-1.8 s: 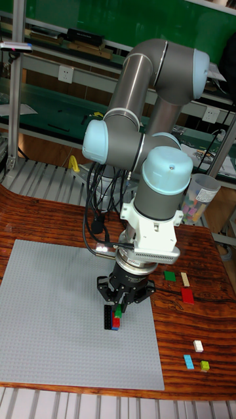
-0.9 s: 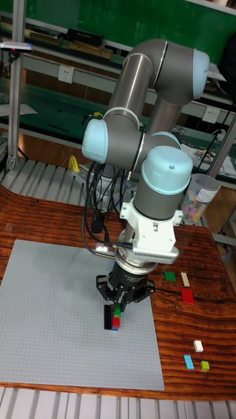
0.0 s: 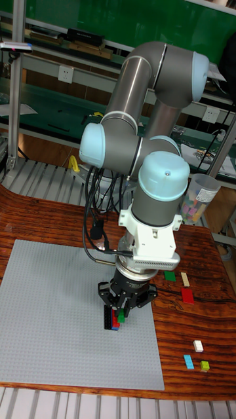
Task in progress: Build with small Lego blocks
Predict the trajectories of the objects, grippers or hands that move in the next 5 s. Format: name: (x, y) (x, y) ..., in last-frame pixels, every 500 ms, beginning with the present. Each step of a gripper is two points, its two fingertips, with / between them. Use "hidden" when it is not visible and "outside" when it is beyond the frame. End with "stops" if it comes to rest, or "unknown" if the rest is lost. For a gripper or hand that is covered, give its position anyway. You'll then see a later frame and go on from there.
green Lego brick: (121, 316) (120, 316) (119, 317) (118, 317) (117, 317) (117, 317) (117, 317) (117, 316) (117, 314) (117, 314) (118, 316)

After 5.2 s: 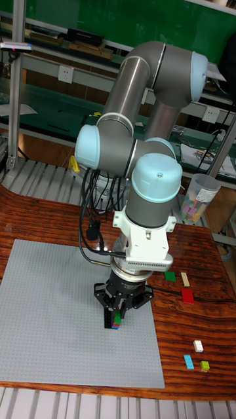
green Lego brick: (118, 317) (118, 317) (114, 317) (115, 315) (117, 312) (116, 310) (114, 309) (117, 314) stops
black robot gripper: (113, 317)/(123, 318) (113, 317)/(123, 318) (109, 317)/(119, 318) (110, 315)/(120, 316) (113, 312)/(122, 313) (112, 310)/(122, 311) (110, 309)/(120, 311) (112, 314)/(122, 316) stops

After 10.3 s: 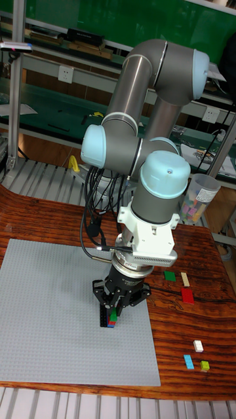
black robot gripper: (109, 314)/(118, 316) (108, 314)/(119, 316) (107, 314)/(119, 315) (109, 312)/(117, 313) (111, 310)/(115, 311) (112, 312)/(115, 313) (112, 315)/(115, 315) (112, 316)/(115, 317) (112, 316)/(115, 316) (112, 316)/(116, 317) (113, 317)/(117, 317)

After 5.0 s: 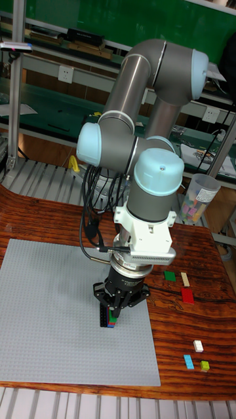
black robot gripper: (113, 317)/(117, 317) (112, 313)/(116, 314) (112, 310)/(115, 310) (105, 308)/(108, 309) (103, 309)/(107, 309) (121, 314)/(124, 315) (138, 320)/(141, 321) (152, 324)/(155, 325) (169, 336)/(173, 336) (187, 347)/(190, 348) (190, 349)/(198, 349)

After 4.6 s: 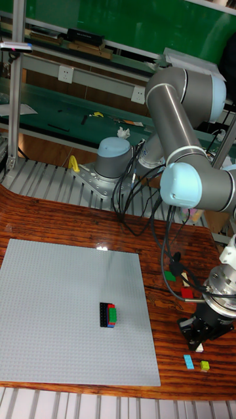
black robot gripper: (191, 349)/(194, 350) (190, 349)/(198, 348) (189, 348)/(203, 347) (189, 347)/(207, 346) (193, 346)/(211, 347) (195, 345)/(214, 346) (195, 345)/(214, 346) (194, 345)/(212, 346) (193, 346)/(210, 347) (193, 346)/(208, 348) (195, 345)/(206, 346)

